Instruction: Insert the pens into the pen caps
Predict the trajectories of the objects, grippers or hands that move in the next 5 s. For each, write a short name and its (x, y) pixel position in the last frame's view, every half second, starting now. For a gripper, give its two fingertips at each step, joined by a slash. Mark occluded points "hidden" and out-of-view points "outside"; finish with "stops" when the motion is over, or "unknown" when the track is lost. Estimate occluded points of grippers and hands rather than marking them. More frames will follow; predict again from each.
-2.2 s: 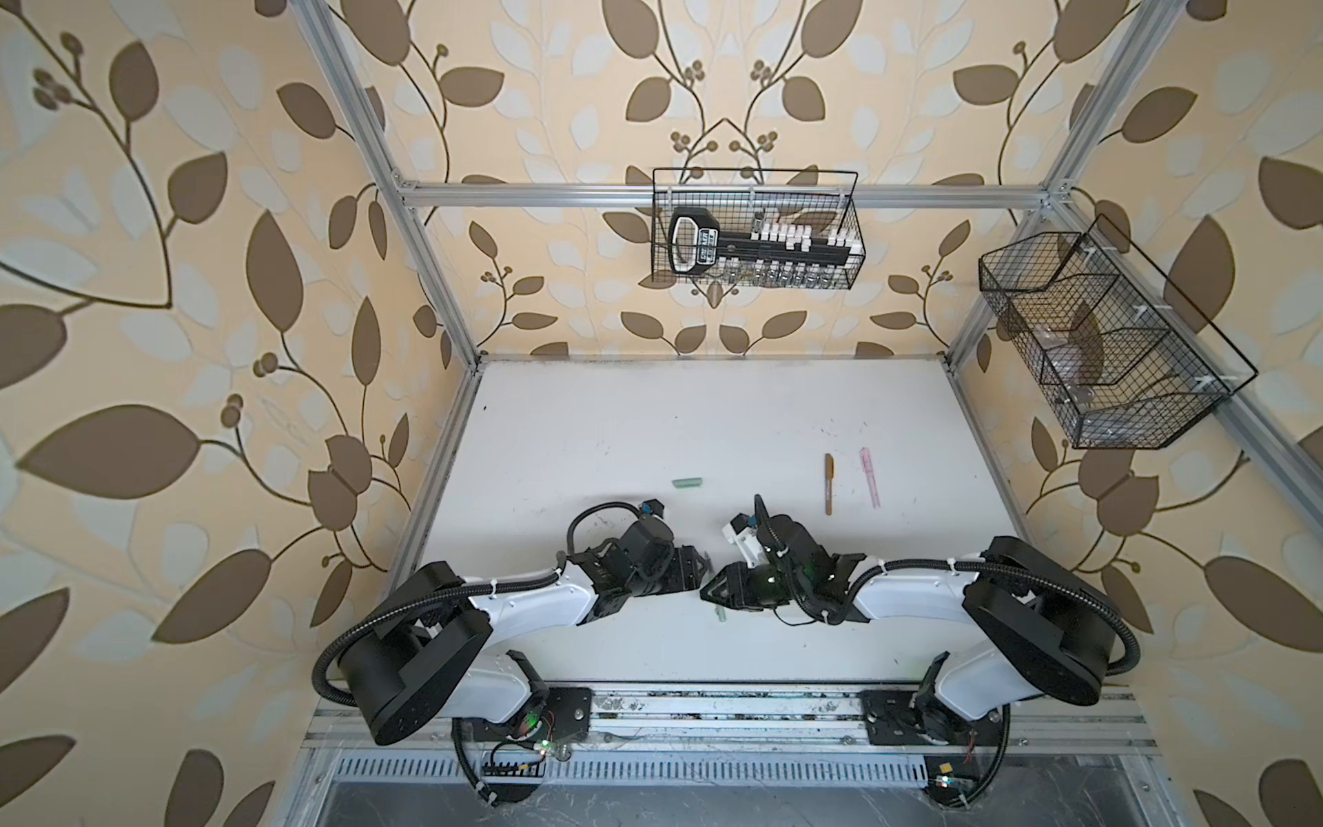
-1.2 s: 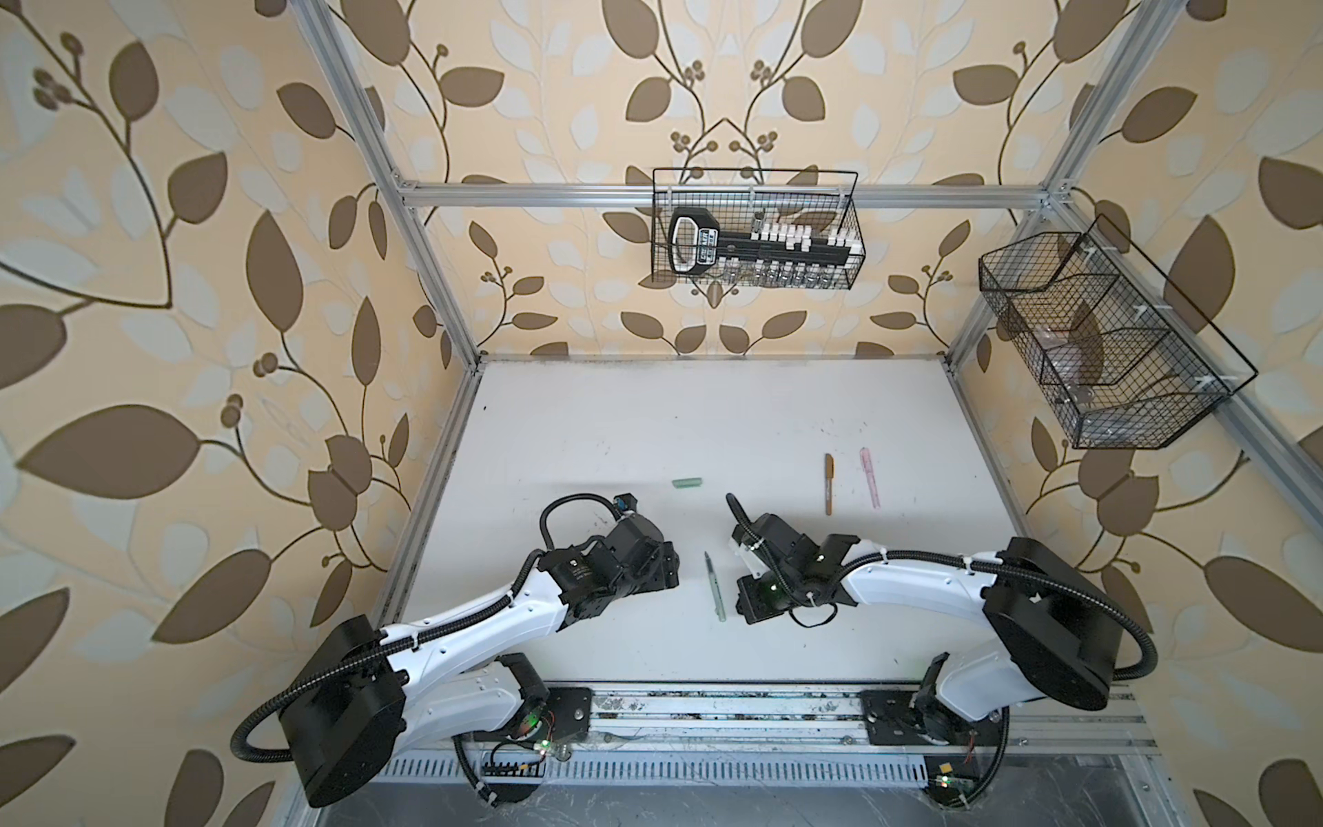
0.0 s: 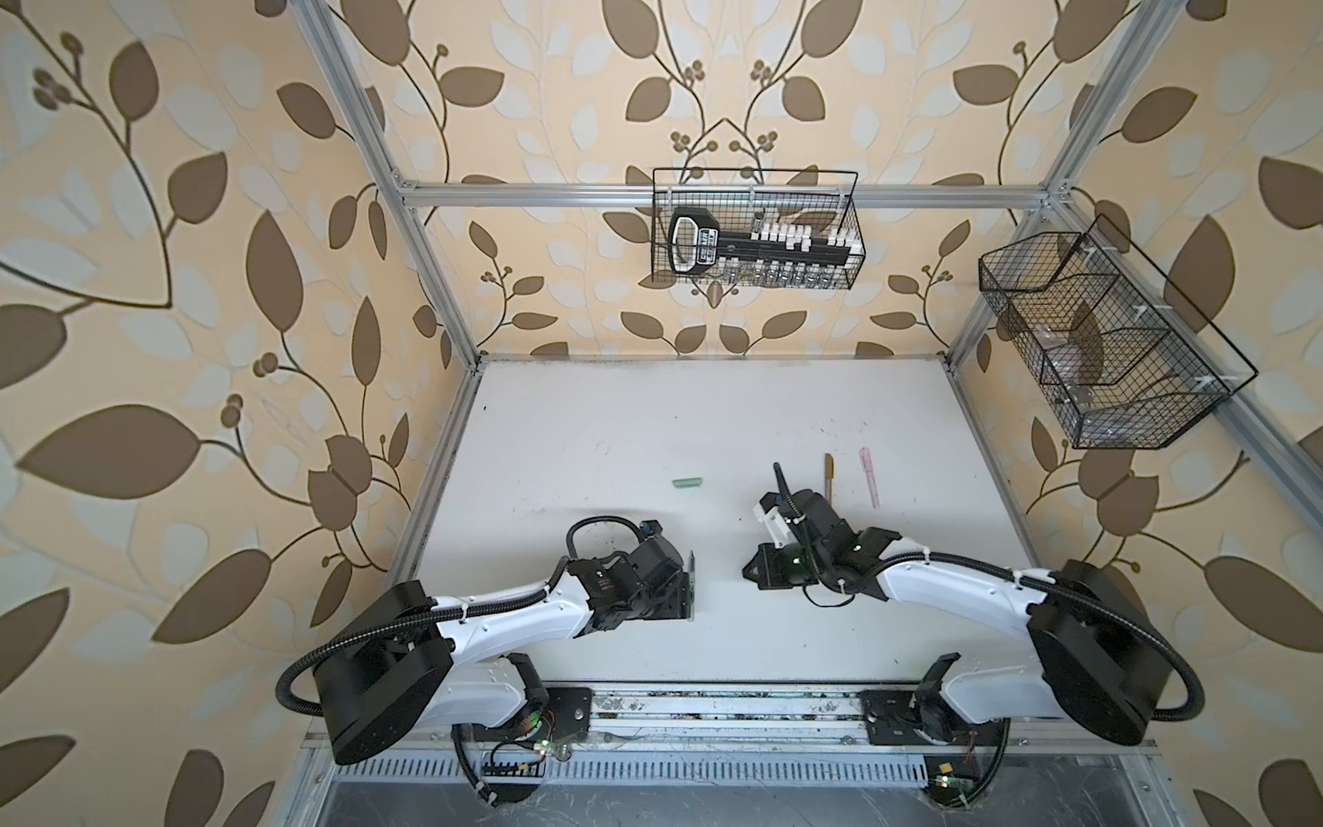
light green pen: (690, 585) hidden hidden hidden hidden hidden hidden hidden hidden hidden (653, 542)
robot's left gripper: (654, 597)/(691, 596) (675, 600)/(708, 601) (687, 606)/(707, 608) (691, 607)/(698, 608) (691, 606)/(696, 608) (682, 603)/(702, 611) (690, 606)/(693, 607) (678, 588)/(682, 590) (656, 557)/(660, 558) (655, 569)/(658, 570) (649, 569)/(652, 570)
robot's right gripper: (744, 574)/(745, 574) (771, 575)/(772, 575) (775, 576)/(775, 576) (774, 574)/(775, 574) (773, 574)/(774, 574) (772, 574)/(774, 575) (770, 567)/(774, 567) (714, 492)/(726, 483) (680, 486)/(694, 469) stops

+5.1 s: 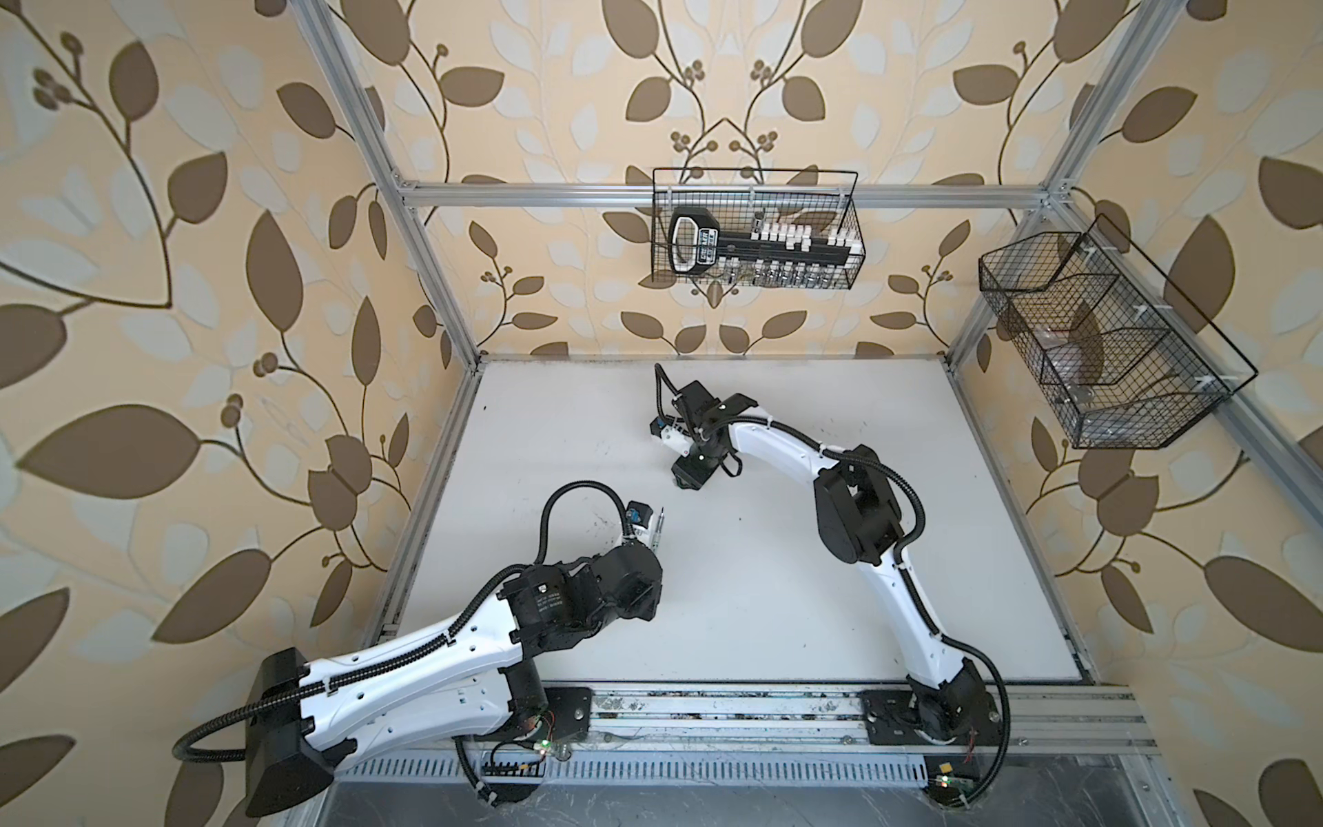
light green pen: (653, 542) (654, 543) (655, 543) (655, 544) (655, 544) (655, 544) (655, 544) (661, 540) (684, 516) (705, 493) (711, 494)
light green pen cap: hidden hidden (692, 484) (692, 484) (692, 484) (694, 484) (695, 484) (711, 481) (734, 469) (748, 448) (749, 431)
robot's left gripper: (648, 569)/(652, 571) (648, 570)/(652, 571) (647, 572)/(651, 573) (646, 573)/(650, 574) (646, 573)/(650, 575) (646, 574)/(650, 575) (645, 574)/(649, 575) (647, 574)/(650, 575) (685, 531)/(689, 533) (703, 509)/(706, 511) (710, 511)/(713, 513)
robot's right gripper: (681, 484)/(694, 468) (688, 490)/(698, 480) (709, 527)/(722, 520) (698, 468)/(711, 462) (685, 479)/(697, 473) (686, 478)/(696, 472) (686, 481)/(692, 477) (701, 484)/(705, 482) (741, 462)/(743, 462) (742, 445)/(744, 443) (749, 425)/(750, 423)

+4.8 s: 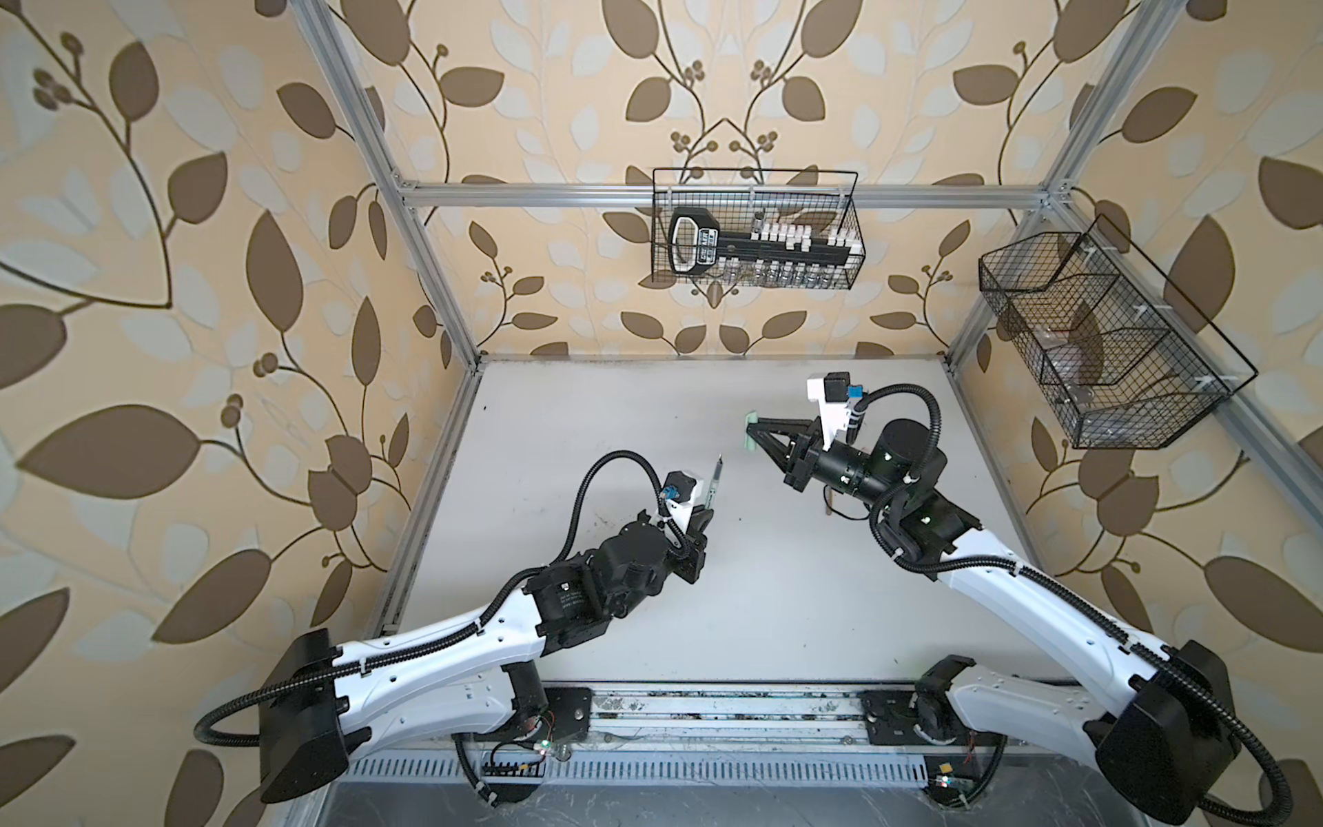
light green pen cap: (750, 432) (746, 430) (736, 435) (734, 438) (734, 434) (730, 436) (728, 440) (726, 444) (725, 445) (732, 434) (740, 444)
robot's left gripper: (707, 511)/(710, 512) (712, 514)/(715, 516) (712, 512)/(715, 515) (713, 512)/(716, 514) (712, 510)/(716, 513) (713, 509)/(716, 511) (712, 508)/(715, 511) (709, 506)/(712, 508) (708, 499)/(711, 501) (713, 482)/(716, 485) (722, 496)/(725, 499)
robot's right gripper: (749, 427)/(751, 425) (747, 425)/(748, 423) (737, 428)/(738, 425) (734, 432)/(735, 430) (733, 428)/(734, 426) (729, 430)/(731, 429) (729, 433)/(731, 431) (727, 435)/(728, 433) (720, 444)/(721, 442) (716, 457)/(727, 442) (729, 462)/(738, 440)

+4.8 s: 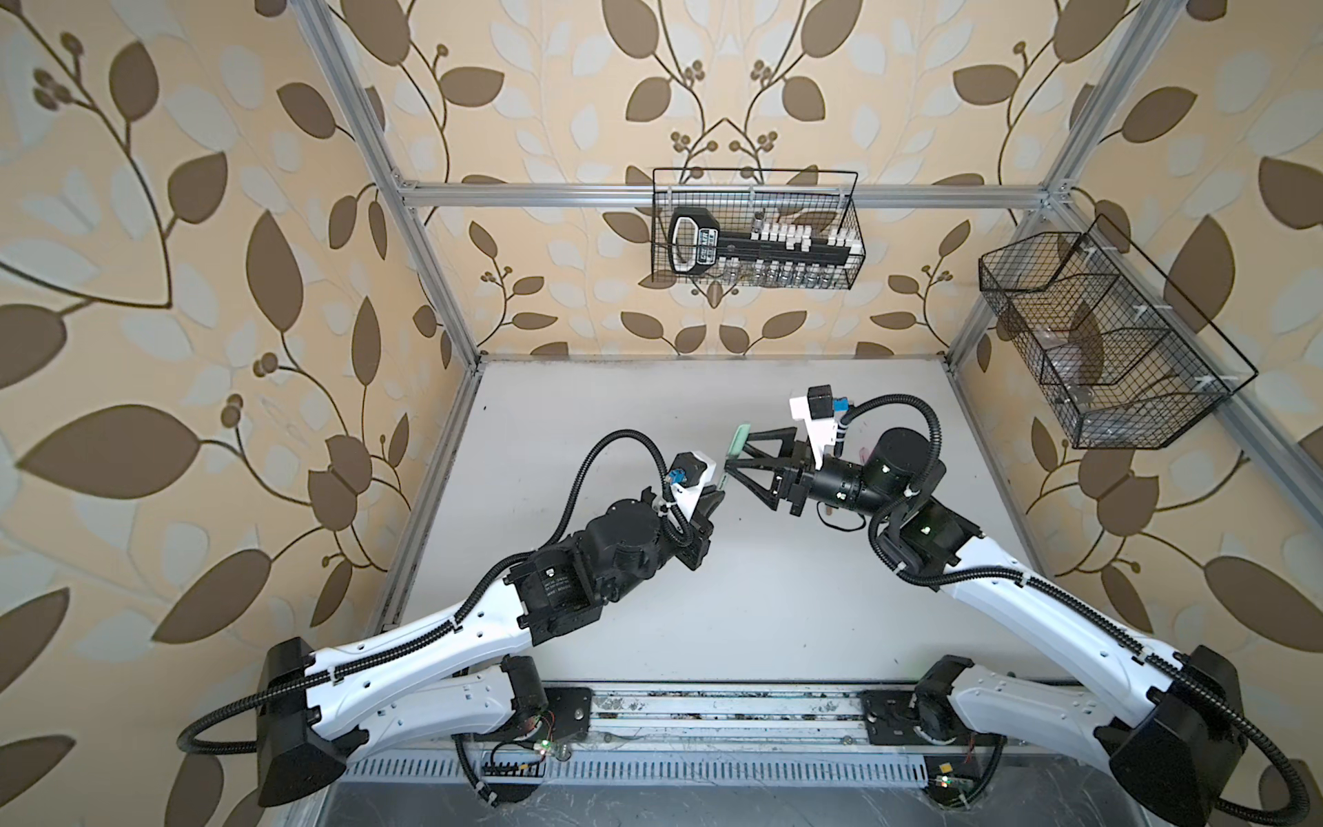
light green pen cap: (738, 442) (744, 447) (748, 445) (752, 442) (767, 436) (762, 437) (758, 437) stops
robot's right gripper: (727, 463)/(736, 441) (727, 463)/(737, 444) (720, 467)/(726, 455) (725, 458)/(727, 455) (739, 450)/(740, 447) (734, 455)/(735, 452) (729, 454)/(731, 451) (726, 465)/(732, 454) (762, 448)/(771, 433) (751, 427)/(758, 414) (747, 418)/(750, 411)

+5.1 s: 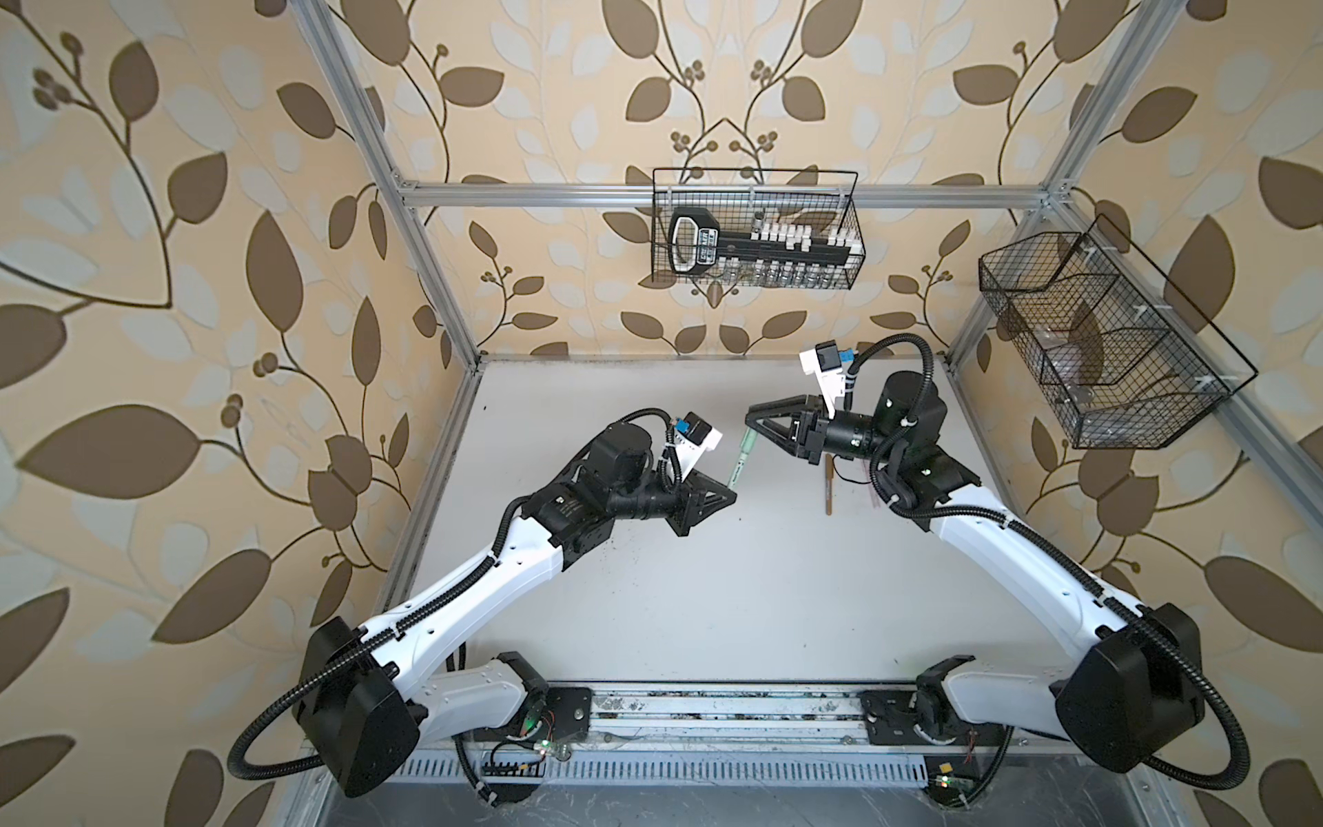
light green pen: (740, 459) (738, 459) (738, 455) (738, 457) (733, 450) (720, 403) (723, 410) (734, 447) (732, 449) (732, 451) (757, 455)
light green pen cap: (750, 430) (745, 432) (752, 430) (748, 433) (742, 425) (721, 377) (723, 382) (736, 418) (734, 422) (736, 424) (773, 420)
robot's left gripper: (731, 493)/(734, 496) (729, 492)/(732, 495) (724, 480)/(726, 482) (728, 485)/(730, 486) (721, 483)/(724, 485) (723, 457)/(725, 459) (716, 427)/(718, 428) (730, 477)/(732, 479) (730, 480)/(732, 482) (728, 481)/(731, 484) (718, 467)/(741, 486)
robot's right gripper: (747, 418)/(750, 412) (740, 420)/(741, 418) (752, 422)/(754, 420) (742, 423)/(744, 422) (743, 429)/(745, 428) (741, 450)/(749, 448) (747, 471)/(759, 464) (736, 420)/(748, 411) (724, 423)/(733, 416) (721, 429)/(723, 427) (758, 420)/(760, 419)

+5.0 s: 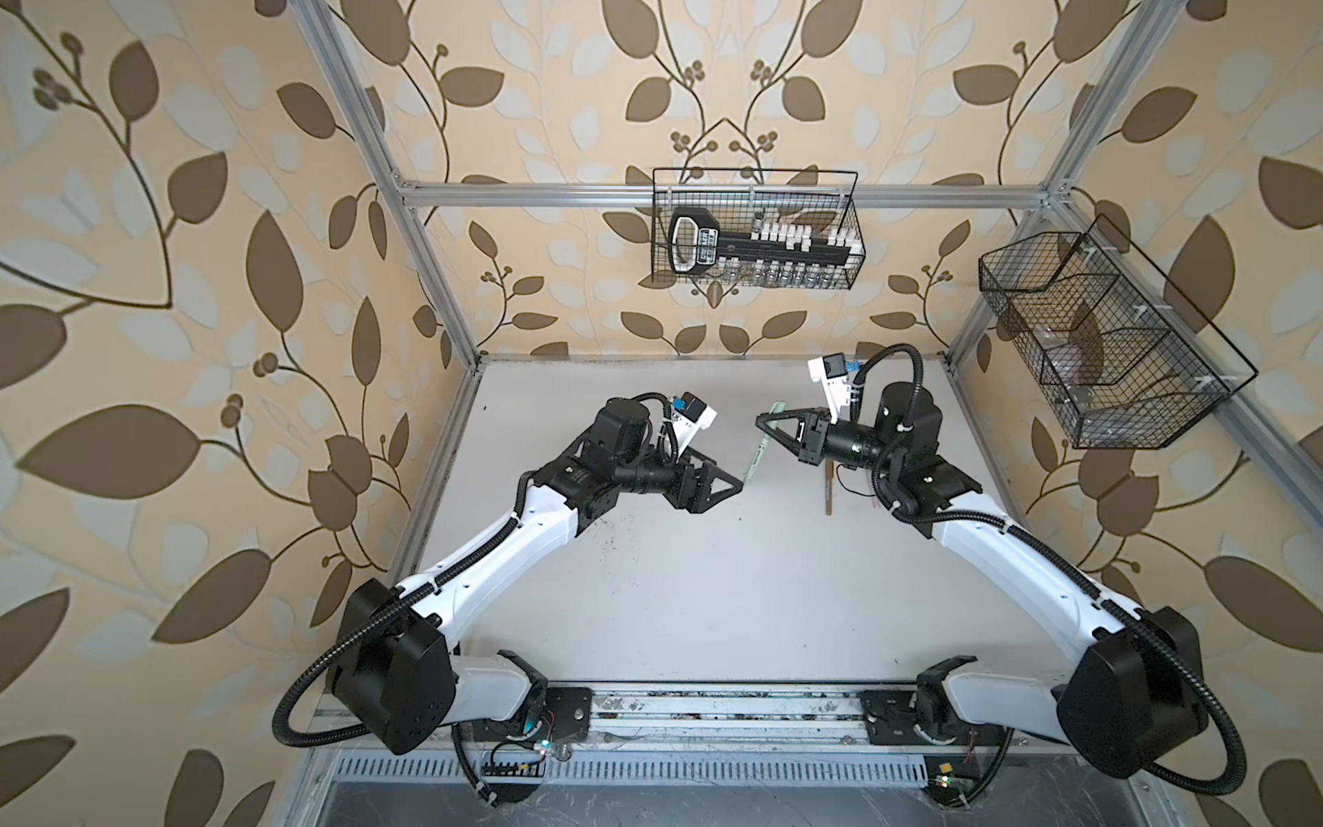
robot's left gripper: (718, 467)/(741, 486) (724, 467)/(743, 482) (730, 472)/(746, 485) (733, 478)/(741, 485) (736, 482)/(738, 483) (744, 479)/(746, 482) (736, 478)/(739, 480) stops

